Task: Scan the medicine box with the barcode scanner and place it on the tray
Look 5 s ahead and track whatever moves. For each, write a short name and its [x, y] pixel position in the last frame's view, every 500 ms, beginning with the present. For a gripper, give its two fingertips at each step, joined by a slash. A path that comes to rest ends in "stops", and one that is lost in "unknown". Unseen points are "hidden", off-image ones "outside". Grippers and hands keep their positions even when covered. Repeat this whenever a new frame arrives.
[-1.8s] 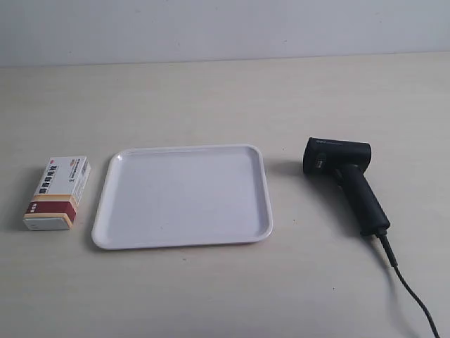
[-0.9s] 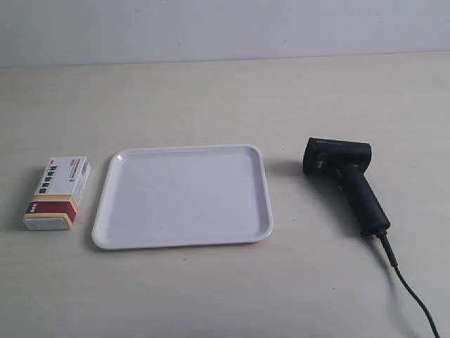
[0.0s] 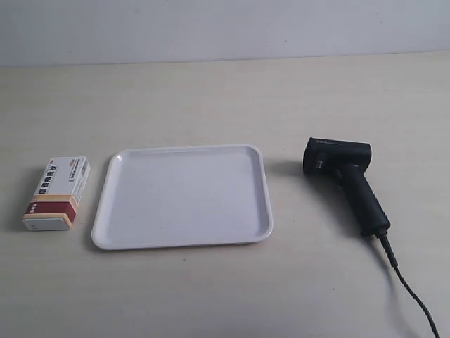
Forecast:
white and red medicine box: [58, 193] [58, 193] [106, 169] [154, 146] [171, 151] [178, 161] [175, 162] [171, 167] [169, 170] [167, 163] [166, 159]
black barcode scanner: [349, 181] [349, 181] [349, 181] [349, 181] [349, 181] [348, 180] [354, 174] [356, 175] [343, 185] [343, 180] [342, 176]
robot's left gripper: outside [32, 171]/[93, 178] [49, 182]/[84, 187] [125, 110]/[142, 141] [187, 132]/[187, 170] [186, 144]/[186, 181] [185, 143]/[185, 180] [178, 149]/[175, 185] [177, 156]/[173, 192] [171, 147]/[174, 180] [170, 149]/[174, 182]
robot's right gripper: outside outside outside [425, 145]/[432, 146] [326, 174]/[378, 174] [319, 177]/[360, 174] [337, 163]/[375, 153] [324, 174]/[360, 156] [317, 191]/[350, 171] [331, 169]/[367, 153] [317, 179]/[352, 166]

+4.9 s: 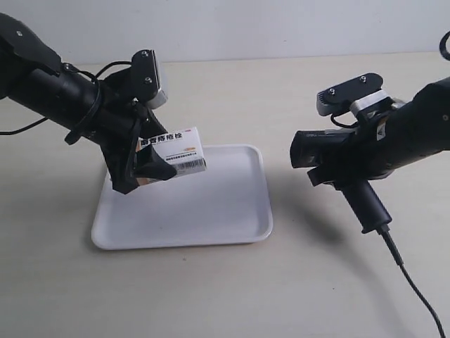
white and red medicine box: [166, 157] [167, 167] [167, 177] [168, 185] stops
black barcode scanner: [343, 176] [338, 178] [333, 180] [329, 182] stops
robot's left gripper: [170, 143]/[174, 176] [174, 168]/[180, 197] [176, 162]/[186, 212] [163, 100]/[167, 114] [85, 112]/[86, 113] outside outside outside outside stops
robot's right gripper: [321, 176]/[356, 162] [309, 185]/[342, 176] [297, 177]/[352, 167] [399, 51]/[419, 50] outside outside outside outside outside outside outside

